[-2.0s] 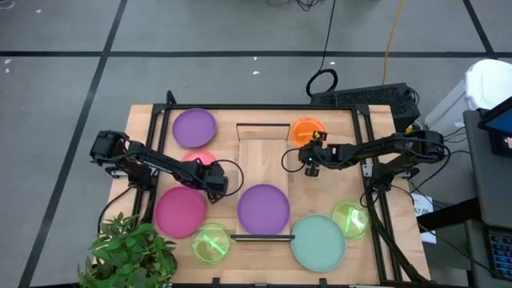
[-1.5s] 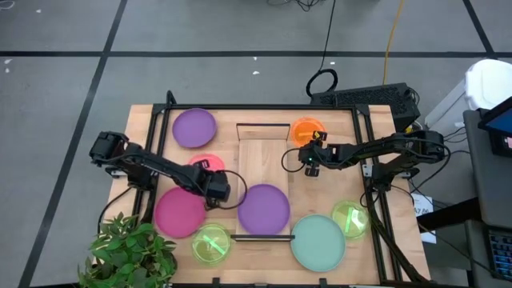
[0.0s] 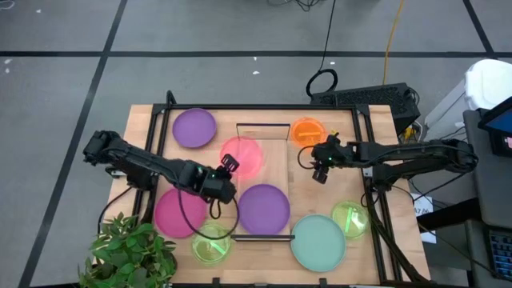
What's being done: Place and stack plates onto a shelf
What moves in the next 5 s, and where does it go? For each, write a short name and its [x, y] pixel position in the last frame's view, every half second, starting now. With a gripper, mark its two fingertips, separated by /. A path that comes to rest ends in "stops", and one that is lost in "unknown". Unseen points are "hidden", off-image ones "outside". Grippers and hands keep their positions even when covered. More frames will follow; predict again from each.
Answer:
small translucent pink plate: [242, 158] [253, 159] [253, 157] [258, 157] stops
robot's left gripper: [231, 174]/[231, 175] [240, 174]/[239, 175] [242, 171]/[241, 171] [247, 170]/[247, 170] [246, 168]/[246, 168] [246, 168]/[246, 169] [249, 169]/[249, 170] [250, 169]/[250, 169] [251, 166]/[249, 171] [248, 171]/[246, 177] [239, 180]/[237, 187]
robot's right gripper: [310, 162]/[313, 155] [309, 164]/[312, 157] [309, 164]/[312, 157] [309, 164]/[312, 157] [309, 164]/[312, 157] [308, 164]/[311, 157] [308, 164]/[311, 157] [308, 164]/[311, 157] [309, 164]/[311, 157] [305, 164]/[307, 156] [301, 180]/[302, 172]

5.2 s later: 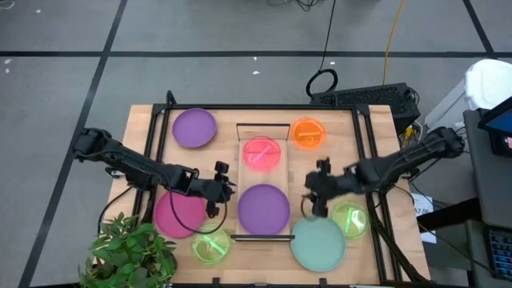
small translucent green plate: [350, 220] [350, 220] [350, 220] [350, 220] [350, 220] [350, 220] [350, 220] [350, 213] [350, 207] [345, 203] [330, 194]
robot's left gripper: [236, 185]/[234, 192] [229, 195]/[227, 202] stops
robot's right gripper: [303, 197]/[304, 188] [316, 239]/[316, 230] [328, 269]/[327, 259] [334, 277]/[331, 266] [347, 262]/[346, 252] [353, 245]/[354, 236] [353, 241]/[353, 237] [358, 236]/[358, 236] [359, 225]/[359, 225] [345, 216]/[345, 216] [331, 208]/[331, 208]

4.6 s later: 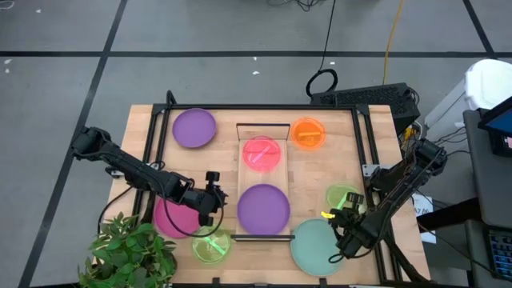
small translucent green plate: [343, 202] [327, 192] [313, 178] [297, 167] [281, 158] [268, 152] [263, 152] stops
robot's right gripper: [343, 214]/[343, 214] [329, 206]/[329, 206] [316, 194]/[316, 194] [301, 184]/[301, 184] [283, 175]/[283, 175] [275, 169]/[275, 169] [272, 163]/[272, 163] [269, 166]/[269, 166] stops

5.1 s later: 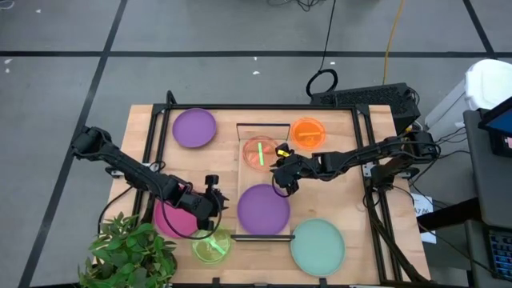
large magenta plate: [180, 212] [180, 212] [180, 212] [180, 212] [180, 212] [180, 212] [180, 212] [180, 212] [182, 210] [184, 213] [190, 210]
robot's left gripper: [228, 200]/[228, 207] [226, 202]/[225, 209] [222, 208]/[222, 215] [205, 205]/[203, 211] [199, 193]/[197, 199] [201, 189]/[198, 195] [199, 188]/[197, 194] [200, 186]/[197, 192] stops
robot's right gripper: [270, 169]/[269, 166] [275, 162]/[275, 158] [291, 162]/[291, 157] [293, 168]/[294, 163] stops

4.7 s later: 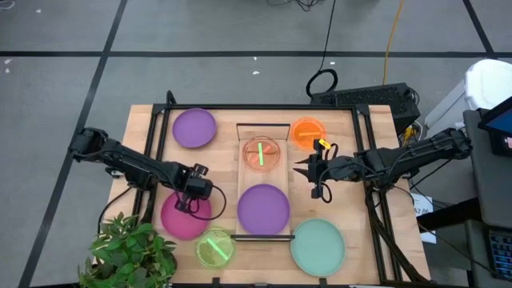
large magenta plate: [186, 214] [194, 208] [202, 200] [211, 186] [233, 182] [254, 189] [263, 200] [262, 204] [262, 205] stops
robot's left gripper: [200, 190]/[199, 192] [202, 188]/[202, 190] [202, 176]/[201, 178] [202, 161]/[203, 162] [217, 150]/[217, 151] [243, 166]/[244, 167] [251, 172]/[251, 174] [253, 180]/[253, 181] stops
robot's right gripper: [293, 168]/[294, 163] [293, 168]/[294, 163] [293, 168]/[294, 163] [293, 168]/[294, 163] [293, 168]/[294, 163] [295, 166]/[296, 161] [306, 162]/[307, 157] stops

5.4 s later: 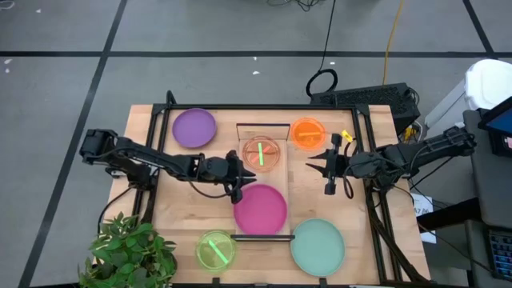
robot's left gripper: [255, 175]/[256, 180] [243, 175]/[244, 179] [234, 200]/[234, 204] [234, 205]/[233, 209] [235, 204]/[235, 208] [238, 204]/[238, 208] [240, 199]/[240, 203] [239, 200]/[239, 205] stops
robot's right gripper: [306, 164]/[307, 159] [304, 169]/[305, 165] [304, 173]/[304, 169] [304, 173]/[304, 169] [304, 173]/[304, 169] [304, 173]/[304, 169] [304, 161]/[306, 158] [308, 156]/[309, 152] [305, 156]/[306, 151] [309, 153]/[311, 148] [306, 152]/[307, 148]

